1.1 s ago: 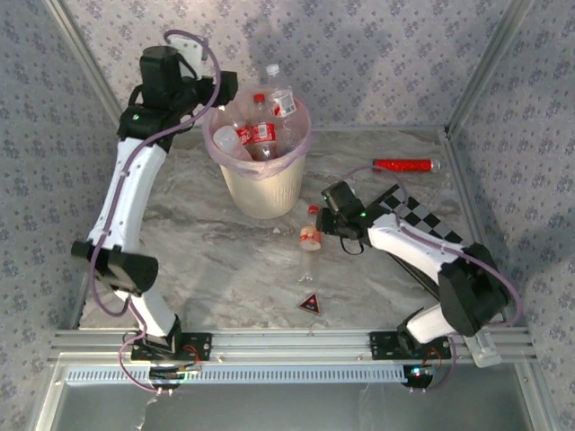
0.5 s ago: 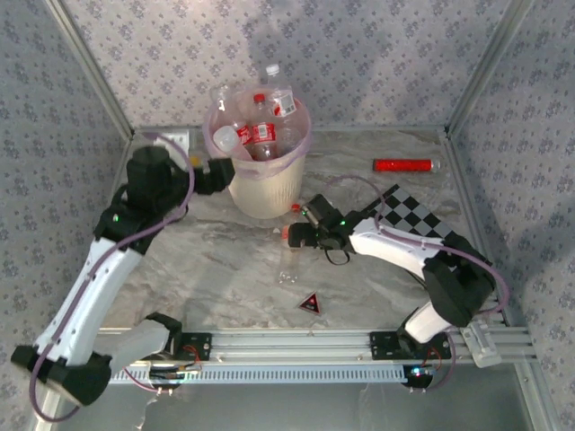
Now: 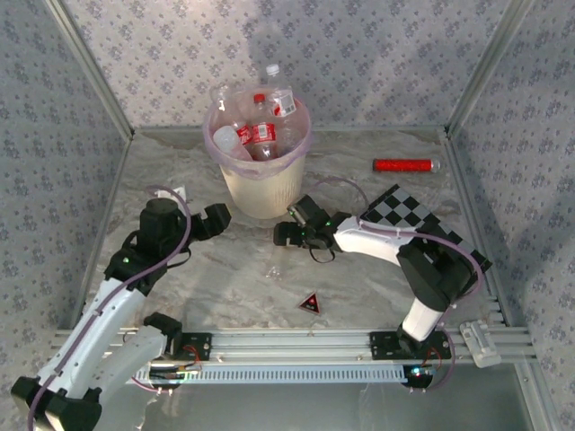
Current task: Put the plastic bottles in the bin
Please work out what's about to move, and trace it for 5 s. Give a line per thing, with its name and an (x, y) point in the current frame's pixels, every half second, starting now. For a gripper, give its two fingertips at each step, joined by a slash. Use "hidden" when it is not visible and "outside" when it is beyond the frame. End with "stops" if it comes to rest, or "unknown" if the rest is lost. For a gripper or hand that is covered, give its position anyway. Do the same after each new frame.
clear plastic bottle with red cap and label: (279, 243) (304, 237) (325, 215) (309, 141) (256, 111) (255, 128) stops
robot's left gripper: (201, 216)/(226, 209) (204, 215)/(229, 207) (203, 182)/(226, 175) (182, 152)/(206, 141) (187, 143)/(207, 131) (188, 140)/(208, 127) (190, 133)/(210, 121) (180, 123)/(205, 113) (136, 189)/(172, 181) (148, 221)/(180, 213) (150, 214)/(182, 207)
robot's right gripper: (280, 236)/(308, 238) (288, 237)/(305, 238) (332, 218)/(348, 219) (301, 133)/(317, 129) (247, 103)/(261, 98) (250, 134)/(263, 128) (250, 137)/(274, 128) (255, 127)/(287, 112) (363, 184)/(399, 180) (381, 217)/(413, 218) (382, 206)/(414, 207)

